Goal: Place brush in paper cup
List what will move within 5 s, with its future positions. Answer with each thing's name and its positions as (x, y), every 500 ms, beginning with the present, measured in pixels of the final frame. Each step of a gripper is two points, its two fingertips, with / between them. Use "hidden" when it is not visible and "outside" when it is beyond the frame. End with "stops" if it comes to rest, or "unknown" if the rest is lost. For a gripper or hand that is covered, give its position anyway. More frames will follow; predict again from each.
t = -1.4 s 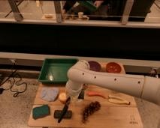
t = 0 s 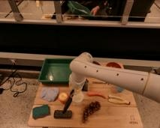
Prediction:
black-handled brush: (69, 101) (71, 104) (69, 106) (69, 105) (68, 106) (67, 108) (66, 109) (65, 109) (65, 108) (67, 108) (70, 111)
robot's right gripper: (74, 92)/(72, 90) (77, 95)/(74, 93) (74, 97)/(71, 95) (73, 96)/(71, 94) (73, 98)/(71, 95) (72, 99)/(70, 97) (71, 100)/(69, 97) (71, 100)/(68, 98) (75, 103)/(65, 94) (76, 103)/(65, 92) (76, 103)/(65, 92)

